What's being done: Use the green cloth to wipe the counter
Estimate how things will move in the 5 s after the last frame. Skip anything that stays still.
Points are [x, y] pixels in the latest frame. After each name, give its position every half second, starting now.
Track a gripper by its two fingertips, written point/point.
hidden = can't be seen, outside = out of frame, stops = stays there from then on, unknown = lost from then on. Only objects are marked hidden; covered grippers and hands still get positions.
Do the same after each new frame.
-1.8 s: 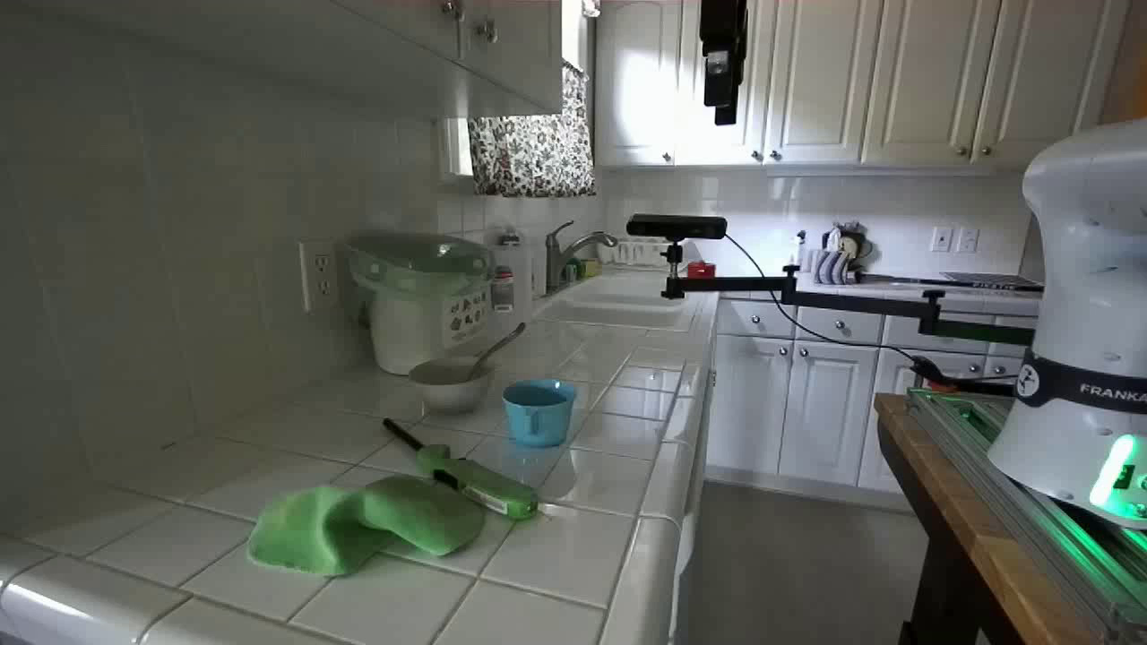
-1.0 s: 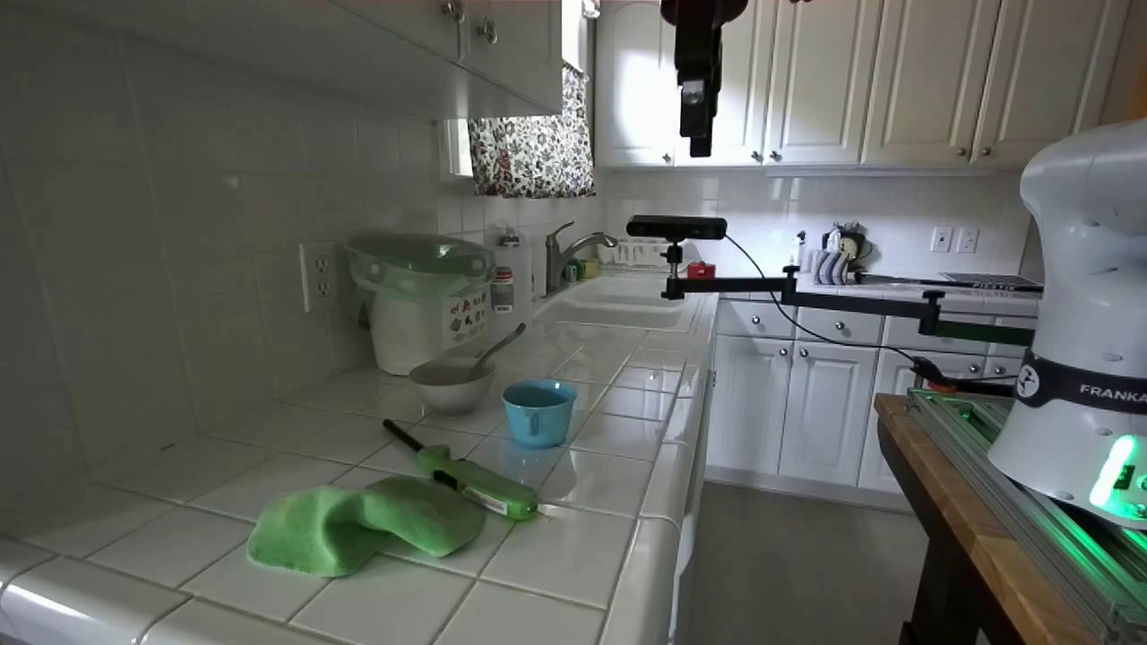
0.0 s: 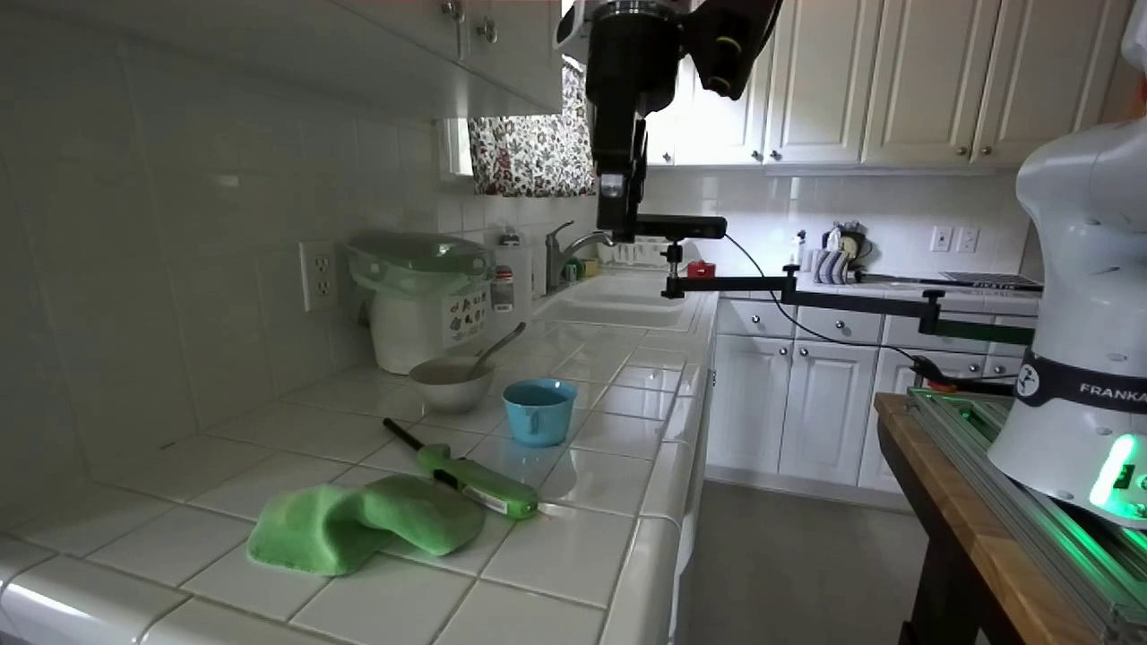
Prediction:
green cloth: [362, 523] [362, 523] [362, 523] [362, 523] [362, 523] [362, 523] [356, 513] [332, 475] [321, 450] [330, 445] [335, 443]
gripper: [621, 239]/[610, 228] [578, 341]/[566, 356] [492, 405]/[476, 444] [445, 434]/[418, 477] [452, 446]/[426, 491] [438, 473]/[411, 529] [399, 505]/[385, 534] [328, 478]/[326, 481] [333, 383]/[331, 385] [338, 399]/[336, 402] [337, 442]/[335, 445]

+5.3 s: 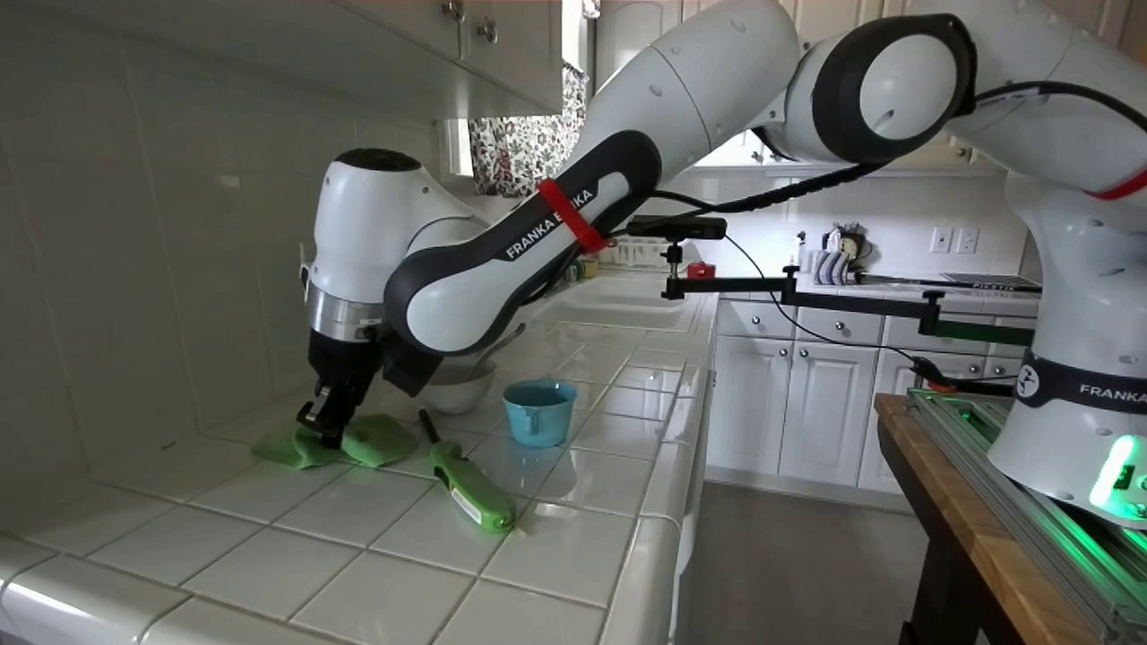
green cloth: [335, 443] [326, 454] [317, 465] [316, 465] [319, 459] [278, 487] [335, 450] [283, 480] [259, 470] [260, 469] [271, 501]
gripper: [333, 439]/[331, 442] [339, 427]/[337, 429] [301, 471]/[299, 474] [367, 426]/[366, 428] [315, 463]/[313, 466] [304, 477]/[302, 479] [364, 433]/[362, 435] [303, 476]/[301, 478] [276, 460]/[274, 462] [279, 439]/[277, 441] [306, 483]/[305, 485]

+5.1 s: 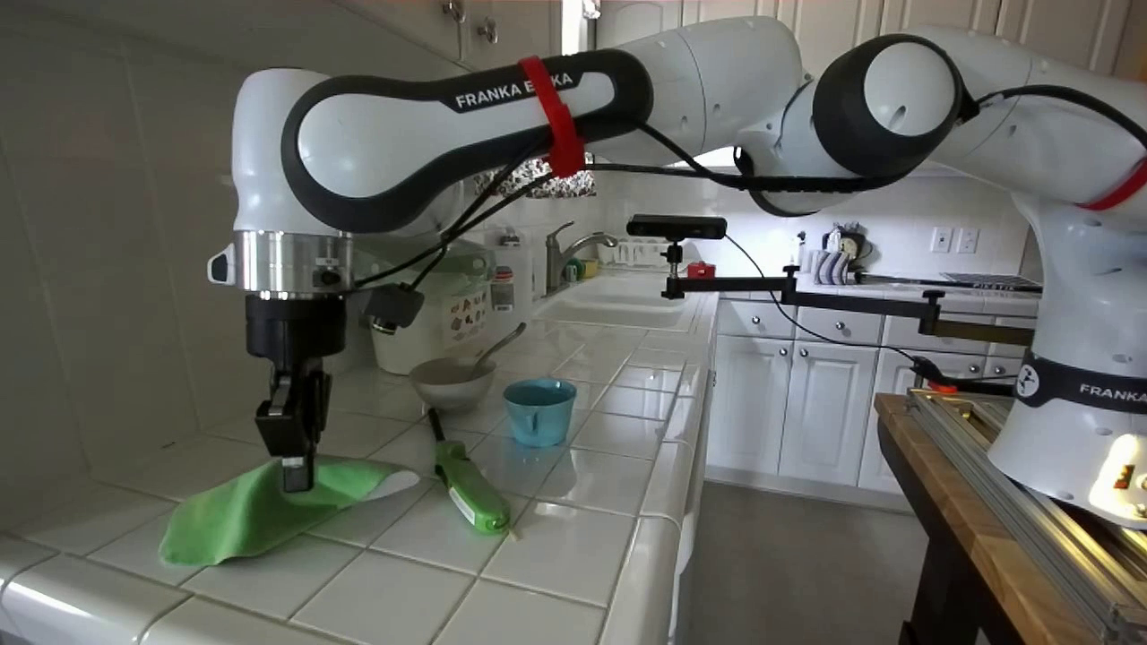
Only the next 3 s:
green cloth: [272, 505] [274, 510] [284, 517] [296, 528] [301, 539] stops
gripper: [303, 486]/[302, 488] [301, 490]/[299, 492] [310, 498]/[309, 501] [329, 504]/[326, 516] [351, 450]/[343, 484] [413, 404]/[419, 439] [511, 352]/[533, 379]

